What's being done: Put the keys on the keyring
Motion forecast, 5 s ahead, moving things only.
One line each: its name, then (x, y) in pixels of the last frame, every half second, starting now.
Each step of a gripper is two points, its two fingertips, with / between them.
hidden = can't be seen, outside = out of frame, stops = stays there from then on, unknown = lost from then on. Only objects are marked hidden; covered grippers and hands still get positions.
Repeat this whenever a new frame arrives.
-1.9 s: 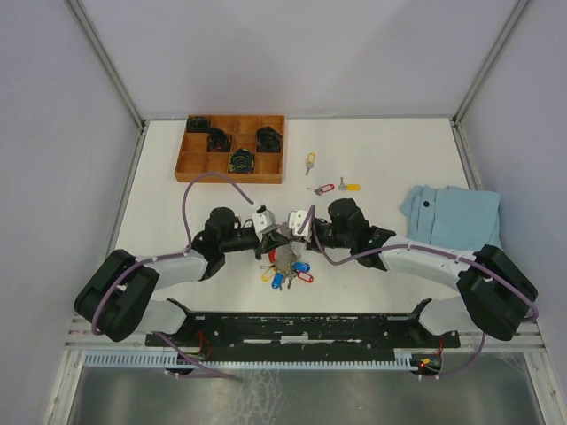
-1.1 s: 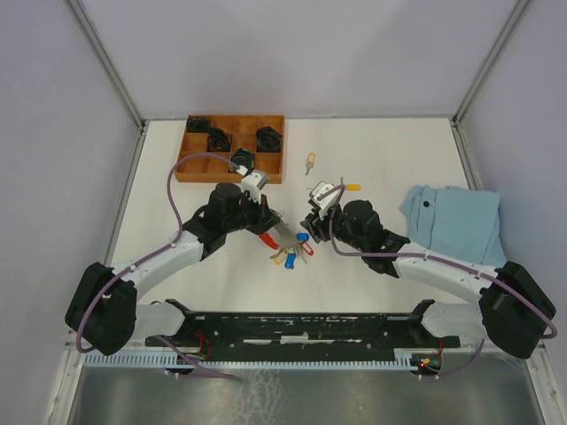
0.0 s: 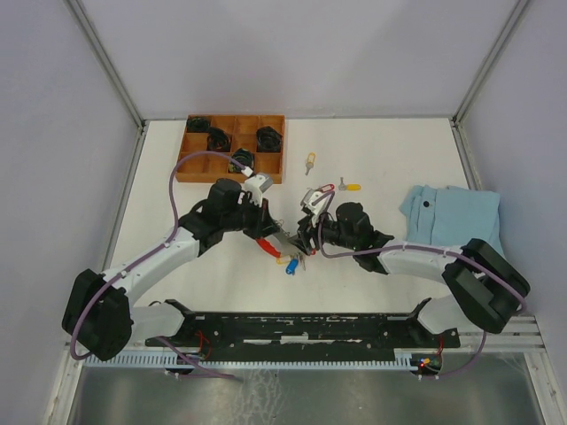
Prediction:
large keyring with red handle and tagged keys: (282, 246) (285, 248) (286, 248) (290, 250) (294, 238) (296, 237) (292, 251) (290, 261) stops
robot's left gripper: (279, 229)/(279, 229) (282, 231)/(282, 231) (281, 232)/(281, 232) (284, 232)/(284, 232) (275, 227)/(283, 232) (276, 229)/(286, 234) (259, 234)/(269, 236) (262, 243)/(272, 244) (273, 248)/(280, 249) (280, 241)/(286, 243) (283, 240)/(287, 241)
robot's right gripper: (288, 239)/(298, 223) (284, 241)/(289, 231) (288, 236)/(288, 236) (289, 236)/(289, 236) (300, 228)/(300, 228) (301, 232)/(301, 232) (295, 243)/(296, 242) (299, 258)/(308, 250) (297, 242)/(304, 233) (301, 237)/(308, 229) (301, 236)/(308, 228)

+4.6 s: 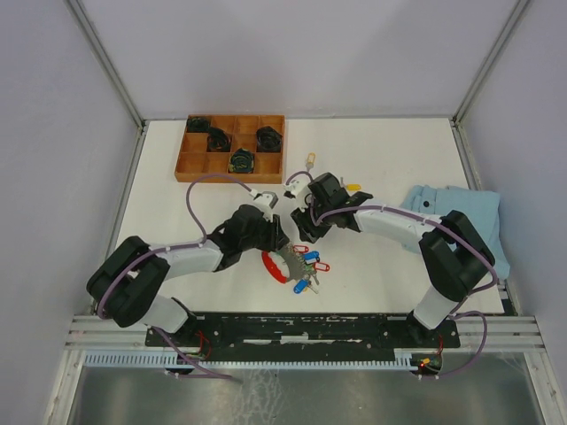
large keyring with red handle and tagged keys: (291, 265) (290, 265) (290, 265) (290, 265) (291, 265) (289, 264) (287, 265) (285, 266) (286, 270) (281, 263) (278, 263)
robot's left gripper: (282, 238)/(288, 239) (286, 240)/(288, 241) (283, 237)/(283, 237) (280, 236)/(280, 236) (283, 237)/(283, 237) (285, 236)/(285, 236) (286, 237)/(286, 237) (283, 238)/(283, 238) (271, 242)/(276, 245) (268, 241)/(274, 244) (271, 236)/(275, 240)
robot's right gripper: (302, 237)/(309, 230) (301, 236)/(308, 228) (300, 239)/(306, 231) (296, 237)/(301, 231) (294, 238)/(298, 228) (290, 237)/(291, 228) (288, 236)/(288, 234) (286, 239)/(286, 239) (286, 244)/(286, 244) (279, 234)/(279, 234) (277, 233)/(277, 233)

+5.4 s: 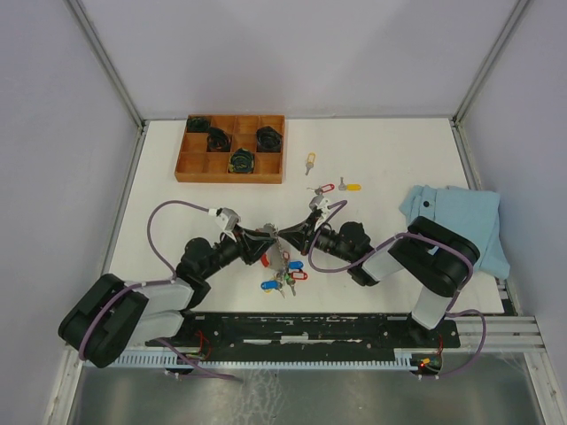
large keyring with red handle and tagged keys: (279, 262) (279, 261) (280, 259) (281, 254) (282, 250) (281, 259) (280, 265) (280, 269) stops
robot's left gripper: (270, 234)/(275, 238) (273, 234)/(276, 236) (276, 233)/(276, 233) (274, 231)/(274, 231) (273, 228)/(273, 228) (283, 236)/(283, 236) (286, 243)/(286, 243) (287, 248)/(287, 248) (288, 250)/(288, 250) (285, 249)/(285, 249) (282, 242)/(283, 247)
robot's right gripper: (278, 233)/(278, 233) (278, 232)/(278, 232) (278, 231)/(278, 231) (283, 231)/(286, 227) (289, 229)/(295, 219) (295, 243)/(300, 231) (292, 249)/(294, 236) (290, 246)/(290, 238) (289, 252)/(288, 248) (288, 249)/(288, 249) (290, 247)/(290, 247)

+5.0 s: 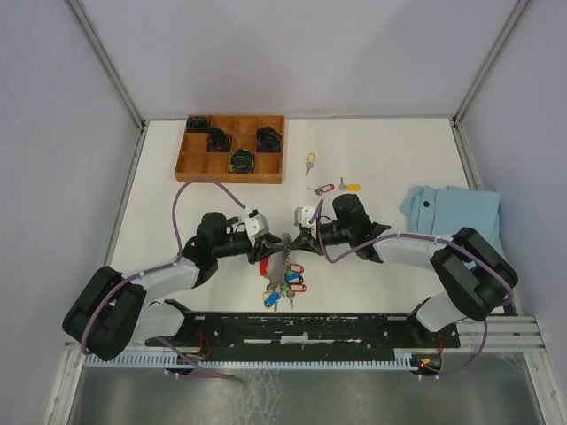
large keyring with red handle and tagged keys: (280, 271) (280, 271) (281, 270) (281, 270) (280, 269) (280, 268) (279, 266) (276, 260) (275, 258) (274, 252) (274, 253)
robot's left gripper: (282, 242)/(284, 248) (283, 247)/(285, 253) (285, 246)/(286, 251) (286, 245)/(287, 249) (287, 246)/(288, 248) (287, 246)/(287, 246) (282, 243)/(282, 243) (276, 234)/(276, 234) (274, 230)/(274, 230) stops
robot's right gripper: (290, 246)/(290, 246) (289, 245)/(289, 245) (288, 245)/(288, 245) (288, 246)/(288, 246) (289, 247)/(289, 247) (290, 243)/(291, 237) (294, 239)/(299, 225) (306, 202)/(330, 187) (326, 179)/(352, 173) (321, 183)/(333, 181) (316, 187)/(322, 186)

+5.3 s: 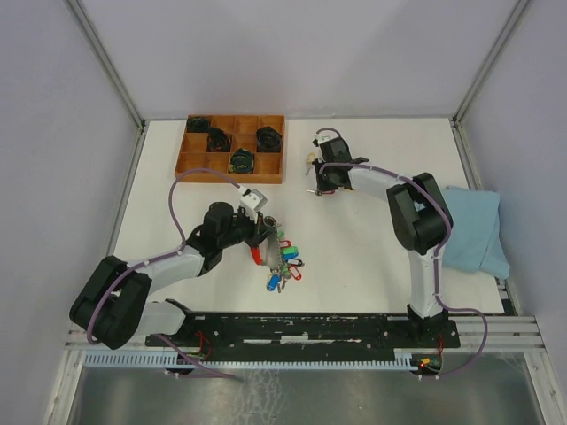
key with red tag: (322, 191) (335, 218) (352, 232) (359, 240) (352, 243) (352, 243) (334, 245) (330, 240) (333, 238) hidden hidden
robot's right gripper: (320, 188)/(320, 187) (334, 210)/(334, 210) (367, 209)/(367, 209) (357, 233)/(357, 233) (344, 231)/(363, 232) (344, 241)/(366, 241) (326, 246)/(344, 246) (318, 238)/(335, 237) (339, 246)/(349, 244) (336, 242)/(343, 241) (338, 243)/(343, 243)

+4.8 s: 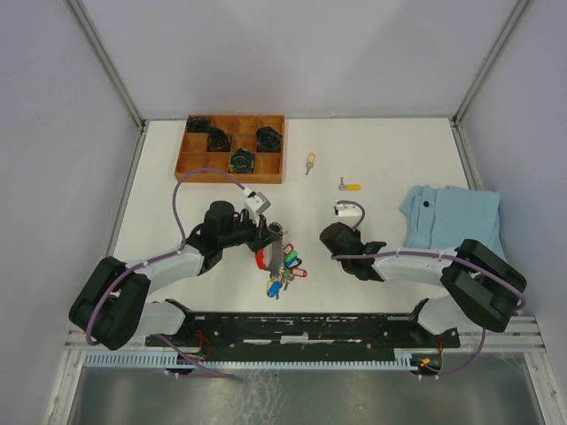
key with red tag: hidden hidden hidden hidden hidden hidden hidden hidden (335, 245) (341, 265) (333, 262)
robot's right gripper: (338, 243)/(344, 242) (335, 242)/(341, 242) (338, 240)/(341, 240) (339, 239)/(343, 239) (340, 238)/(343, 238) (341, 236)/(343, 236) (342, 235)/(342, 235) (344, 236)/(344, 236) (341, 233)/(341, 233) (345, 264)/(345, 264) (324, 251)/(327, 249)

